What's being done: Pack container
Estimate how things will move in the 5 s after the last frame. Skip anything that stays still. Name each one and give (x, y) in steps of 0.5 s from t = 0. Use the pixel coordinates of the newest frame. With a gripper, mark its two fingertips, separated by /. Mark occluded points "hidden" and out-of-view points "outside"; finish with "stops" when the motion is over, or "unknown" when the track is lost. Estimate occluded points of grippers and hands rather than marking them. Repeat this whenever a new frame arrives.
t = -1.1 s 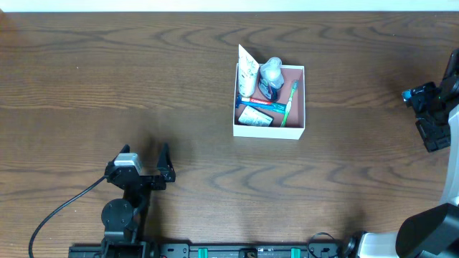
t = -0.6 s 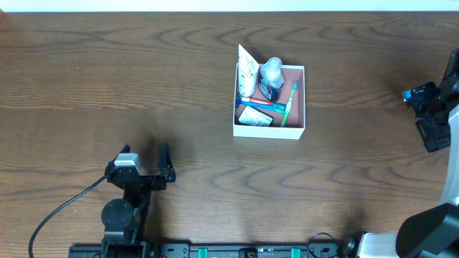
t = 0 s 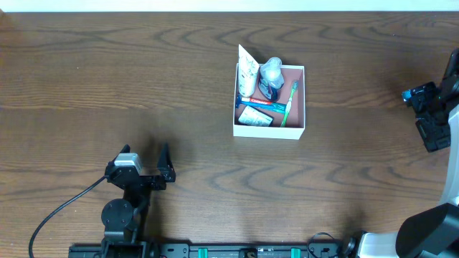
robot's right gripper: (411, 105)/(428, 142) (427, 99)/(442, 140) (444, 114)/(458, 158) (447, 147)/outside (405, 138)/(427, 167) (363, 139)/(398, 152) (361, 140)/(395, 151) (354, 142)/(398, 145) (342, 142)/(385, 141) (342, 144)/(382, 146) (342, 144)/(382, 146)

